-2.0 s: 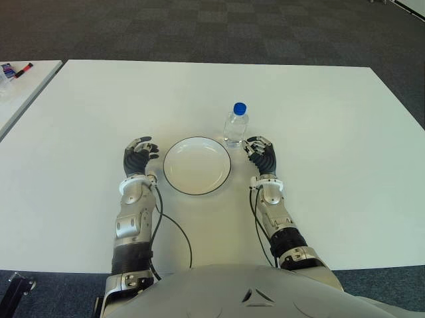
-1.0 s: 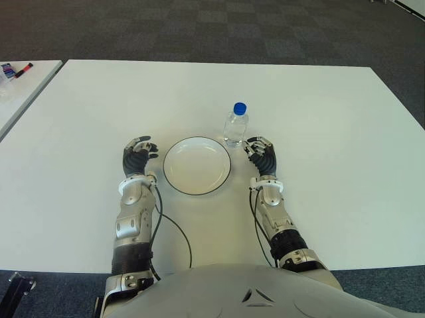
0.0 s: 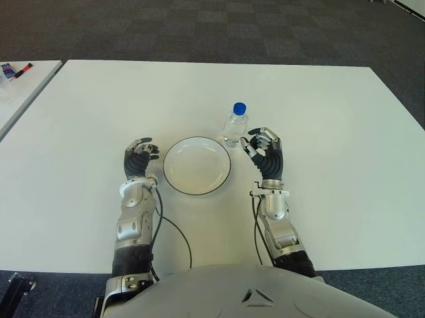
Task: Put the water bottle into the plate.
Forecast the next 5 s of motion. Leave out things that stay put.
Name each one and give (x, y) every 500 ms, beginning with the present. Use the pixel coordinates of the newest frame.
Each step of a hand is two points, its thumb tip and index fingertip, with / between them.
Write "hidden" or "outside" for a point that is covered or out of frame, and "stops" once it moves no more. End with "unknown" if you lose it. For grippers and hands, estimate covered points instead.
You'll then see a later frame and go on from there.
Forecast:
right robot hand: (242, 138)/(248, 133) (241, 139)/(248, 134) (240, 140)/(248, 133) (225, 154)/(250, 121) (226, 155)/(251, 120) (224, 157)/(249, 120) (221, 156)/(244, 118) (218, 153)/(241, 116) (215, 151)/(237, 114) (213, 151)/(234, 113) (212, 149)/(233, 111)

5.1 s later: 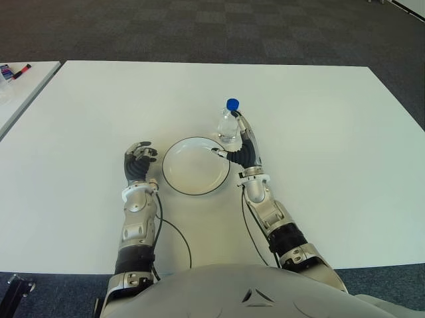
left robot hand: (148, 150)/(151, 143) (147, 150)/(150, 143) (147, 150)/(150, 143) (146, 150)/(149, 144) (145, 150)/(148, 144) (144, 150)/(148, 143) (144, 150)/(147, 143) (143, 150)/(146, 143) (142, 150)/(144, 144) stops
right robot hand: (212, 149)/(232, 111) (212, 149)/(233, 111) (214, 147)/(239, 111) (223, 141)/(252, 111) (222, 140)/(252, 111) (222, 139)/(251, 111) (221, 136)/(249, 110) (222, 133)/(247, 108) (222, 129)/(245, 107) (219, 127)/(241, 105) (216, 125)/(238, 103)

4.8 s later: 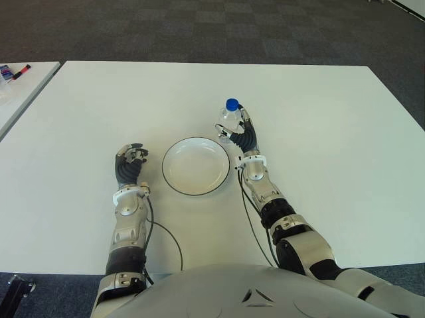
right robot hand: (216, 126)/(238, 104) (216, 123)/(237, 101) (216, 119)/(236, 97) (217, 120)/(236, 98) (216, 118)/(235, 97) (214, 118)/(233, 97) (214, 118)/(233, 97) (214, 118)/(232, 97) (215, 119)/(232, 97) (216, 119)/(233, 97) (216, 123)/(235, 104)

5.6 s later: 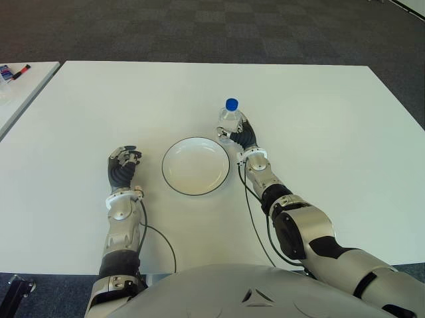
clear water bottle with blue cap: (229, 123) (229, 123) (229, 123) (225, 125) (229, 125) (231, 125) (232, 125) (233, 125) (232, 124) (221, 129) (217, 128)
right robot hand: (217, 129)/(236, 111) (218, 129)/(236, 112) (218, 129)/(236, 112) (218, 129)/(234, 115) (224, 125)/(240, 119) (227, 123)/(243, 120) (229, 123)/(244, 120) (230, 123)/(245, 121) (228, 123)/(243, 118) (227, 119)/(238, 114) (227, 118)/(237, 114)

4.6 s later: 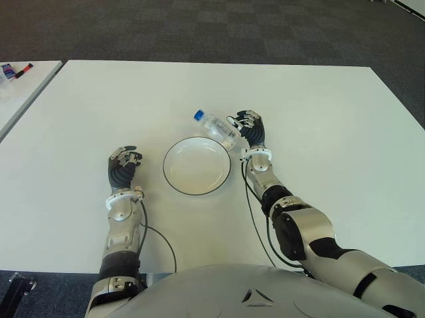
right robot hand: (227, 118)/(237, 113) (226, 119)/(236, 114) (227, 122)/(236, 117) (227, 122)/(236, 117) (226, 122)/(236, 117) (225, 123)/(235, 117) (223, 123)/(233, 115) (219, 122)/(231, 112) (216, 119)/(229, 106) (215, 117)/(228, 103) (212, 117)/(226, 101)

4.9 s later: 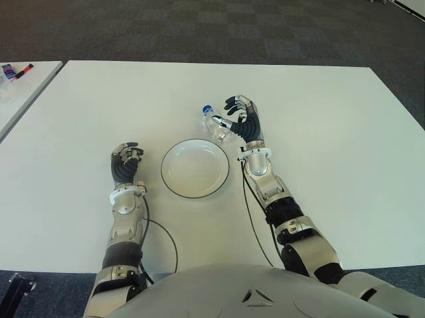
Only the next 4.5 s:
right robot hand: (212, 117)/(226, 101) (211, 118)/(226, 99) (208, 112)/(225, 92) (207, 104)/(222, 84) (206, 107)/(220, 88) (205, 107)/(219, 89) (207, 115)/(220, 88) (208, 118)/(221, 88) (208, 118)/(222, 91) (208, 119)/(222, 92)

